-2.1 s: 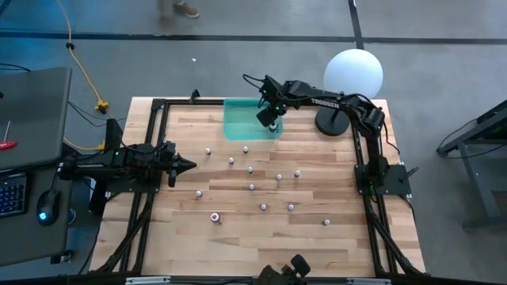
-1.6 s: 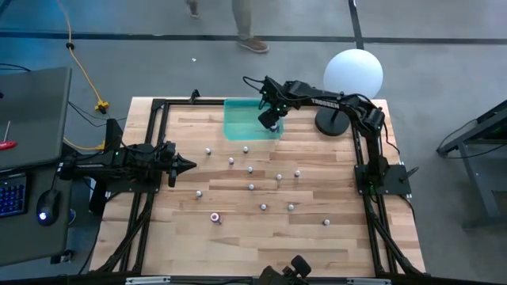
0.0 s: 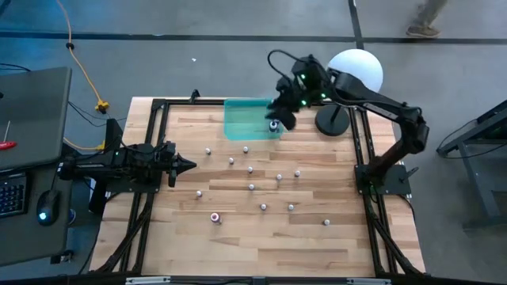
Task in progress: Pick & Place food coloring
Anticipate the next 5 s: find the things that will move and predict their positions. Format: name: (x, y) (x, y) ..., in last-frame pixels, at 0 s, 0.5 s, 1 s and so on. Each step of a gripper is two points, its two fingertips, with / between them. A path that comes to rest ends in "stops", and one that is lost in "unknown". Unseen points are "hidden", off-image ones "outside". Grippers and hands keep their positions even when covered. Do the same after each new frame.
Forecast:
robot's right gripper: (264, 118)/(266, 110) (303, 167)/(304, 156) (328, 196)/(330, 184) (334, 221)/(338, 211) (329, 227)/(333, 217) (329, 228)/(331, 217) (328, 227)/(328, 216) (327, 228)/(327, 217) (327, 226)/(327, 219) (324, 226)/(324, 223) (325, 226)/(325, 223)

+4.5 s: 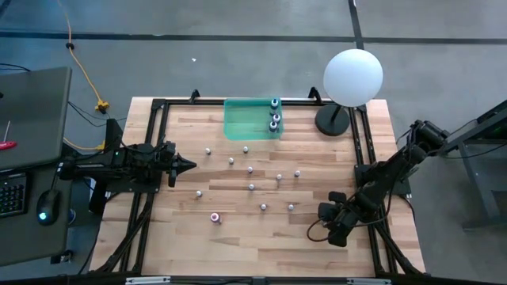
robot's right gripper: (324, 226)/(324, 223) (325, 226)/(325, 223) (324, 228)/(324, 220) (320, 224)/(321, 213) (321, 223)/(322, 216) (319, 220)/(319, 218) (311, 219)/(311, 217) (273, 180)/(274, 178) (238, 138)/(239, 136) (211, 120)/(213, 119) (226, 108)/(228, 108)

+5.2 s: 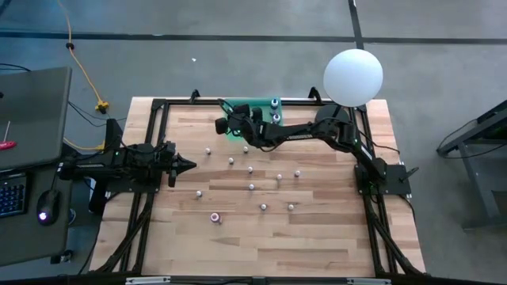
robot's right gripper: (229, 109)/(231, 109) (229, 119)/(231, 118) (229, 122)/(231, 122) (227, 124)/(230, 123) (222, 124)/(224, 123) (222, 120)/(224, 119) (217, 118)/(218, 116) (258, 139)/(258, 135) (296, 165)/(296, 162) (298, 170)/(299, 167) (298, 174)/(307, 168)

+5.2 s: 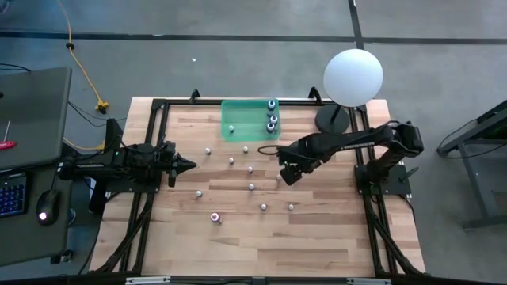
robot's right gripper: (297, 174)/(306, 168) (293, 174)/(301, 170) (293, 175)/(300, 171) (295, 175)/(300, 172) (295, 174)/(300, 172) (296, 174)/(299, 172) (296, 174)/(298, 173) (280, 161)/(282, 160) (265, 115)/(266, 114) (246, 86)/(247, 85) (245, 109)/(246, 108)

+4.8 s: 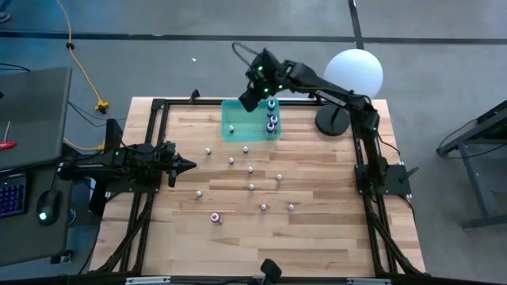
robot's right gripper: (245, 98)/(246, 97) (245, 122)/(246, 120) (244, 125)/(244, 123) (249, 132)/(249, 130) (251, 134)/(252, 133) (254, 134)/(254, 133) (253, 135)/(254, 131) (253, 133)/(254, 130) (251, 121)/(252, 117) (256, 132)/(257, 123) (279, 168)/(279, 156)

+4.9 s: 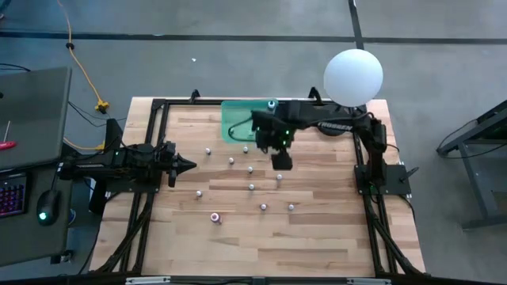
robot's right gripper: (277, 160)/(276, 148) (278, 182)/(279, 171) (279, 183)/(280, 172) (277, 183)/(279, 172) (277, 182)/(278, 171) (277, 183)/(278, 172) (276, 184)/(278, 172) (278, 188)/(280, 177) (278, 186)/(279, 176) (278, 184)/(279, 178) (278, 184)/(279, 181)

